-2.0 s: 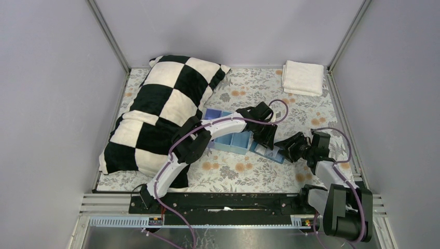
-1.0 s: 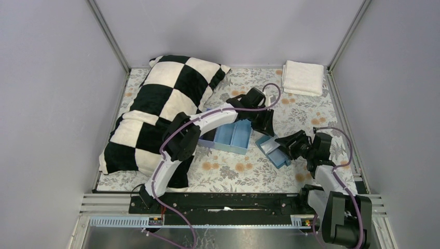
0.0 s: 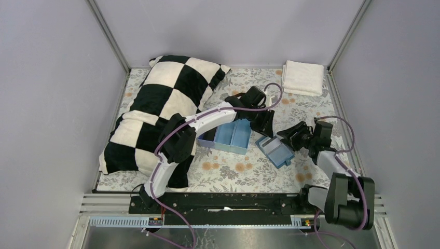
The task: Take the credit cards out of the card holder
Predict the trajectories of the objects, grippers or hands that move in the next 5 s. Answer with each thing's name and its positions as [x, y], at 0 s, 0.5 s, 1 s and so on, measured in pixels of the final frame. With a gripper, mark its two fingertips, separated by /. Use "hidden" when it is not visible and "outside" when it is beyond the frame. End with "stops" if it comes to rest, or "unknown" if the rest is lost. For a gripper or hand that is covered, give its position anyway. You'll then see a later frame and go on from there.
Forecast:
silver card with black stripe: [270, 144] [269, 146] [268, 144] [270, 144] [270, 145] [270, 145] [270, 145] [270, 145] [272, 145] [280, 148] [284, 145]
robot's left gripper: [269, 136]/[273, 137] [268, 146]/[273, 147] [267, 147]/[271, 148] [266, 145]/[270, 146] [267, 136]/[271, 136] [267, 140]/[271, 141] [266, 142]/[270, 143] stops
robot's right gripper: [278, 132]/[281, 139] [278, 147]/[283, 153] [280, 152]/[285, 160] [288, 137]/[295, 147] [277, 138]/[282, 142] [275, 142]/[279, 146] [275, 141]/[279, 146] [274, 145]/[274, 145] [277, 145]/[277, 145] [283, 147]/[283, 147] [288, 143]/[288, 143]

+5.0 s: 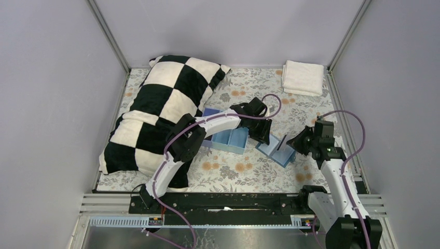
silver card with black stripe: [285, 144] [276, 129] [270, 121] [265, 118] [266, 116] hidden hidden hidden hidden hidden [224, 133]
robot's left gripper: [265, 143]/[270, 144] [264, 118]/[272, 121] [254, 128]/[261, 127] [262, 119]/[263, 118] [262, 114]/[262, 114] [237, 123]/[237, 123] [225, 123]/[225, 123] [226, 128]/[226, 128] [220, 128]/[222, 129] [225, 127]/[228, 129] [248, 125]/[259, 128]
robot's right gripper: [288, 142]/[288, 142] [282, 126]/[282, 126] [272, 119]/[272, 119] [270, 119]/[270, 119] [269, 118]/[271, 121] [280, 122]/[289, 132] [282, 126]/[293, 137] [281, 126]/[291, 137] [281, 125]/[290, 136] [280, 125]/[290, 136] [281, 131]/[292, 141]

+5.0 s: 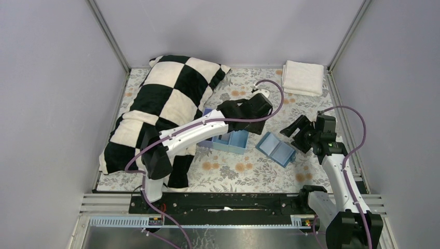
robot's left gripper: [249, 125]/[259, 129] [271, 147]/[279, 150] [265, 146]/[273, 148] [264, 143]/[270, 145] [264, 141]/[267, 142] [270, 143]/[270, 143] [268, 145]/[270, 146] [265, 139]/[271, 141] [268, 146]/[272, 148] [262, 149]/[266, 150] [262, 149]/[266, 150]
robot's right gripper: [281, 131]/[292, 141] [279, 152]/[287, 159] [281, 149]/[286, 154] [281, 150]/[284, 153] [282, 150]/[285, 153] stops

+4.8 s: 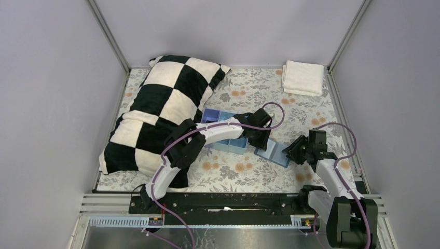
robot's left gripper: [262, 149]/[266, 150] [262, 149]/[266, 150] [263, 149]/[266, 150] [260, 148]/[266, 150] [259, 128]/[268, 130] [264, 136]/[272, 137] [263, 140]/[272, 142] [271, 150]/[278, 153] [270, 151]/[276, 153] [268, 153]/[271, 153] [267, 153]/[271, 153]
robot's right gripper: [283, 150]/[287, 155] [283, 151]/[287, 155] [278, 148]/[282, 152] [275, 140]/[278, 143] [271, 139]/[273, 143] [271, 137]/[275, 143] [273, 133]/[276, 137] [281, 142]/[285, 146] [283, 151]/[287, 155] [282, 151]/[287, 156] [278, 149]/[284, 154]

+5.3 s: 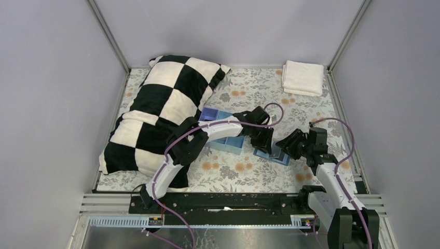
black card: [276, 150] [272, 149] [268, 147] stops
robot's left gripper: [267, 152]/[271, 153] [259, 144]/[271, 147] [255, 128]/[267, 130] [260, 139]/[271, 140] [260, 147]/[270, 148] [262, 149]/[271, 150] [261, 148]/[271, 149] stops
robot's right gripper: [276, 143]/[282, 148] [272, 139]/[277, 143] [264, 139]/[269, 145] [267, 136]/[274, 142] [272, 143]/[278, 149] [279, 145]/[284, 151] [275, 142]/[279, 147] [272, 144]/[275, 149] [271, 144]/[273, 148] [270, 147]/[271, 149] [270, 148]/[270, 148]

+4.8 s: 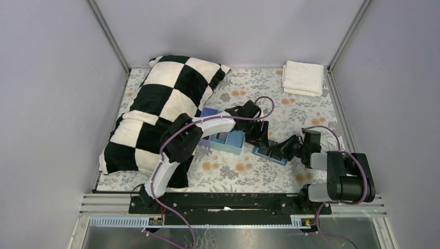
black card: [267, 148] [272, 150] [277, 148] [279, 140] [272, 132] [266, 126] [266, 126] [258, 117] hidden hidden hidden
robot's left gripper: [260, 147]/[269, 147] [261, 147]/[269, 147] [260, 146]/[268, 147] [267, 131]/[276, 131] [261, 127]/[267, 126] [264, 128]/[266, 127] [265, 127]/[265, 127] [261, 124]/[261, 124] [213, 110]/[213, 110] [198, 122]/[198, 122] [202, 121]/[202, 121]
robot's right gripper: [270, 148]/[270, 148] [274, 149]/[274, 149] [282, 151]/[282, 151] [282, 138]/[282, 138] [271, 127]/[271, 127] [271, 127]/[271, 127] [270, 128]/[270, 128] [268, 129]/[273, 135] [275, 126]/[286, 134] stops

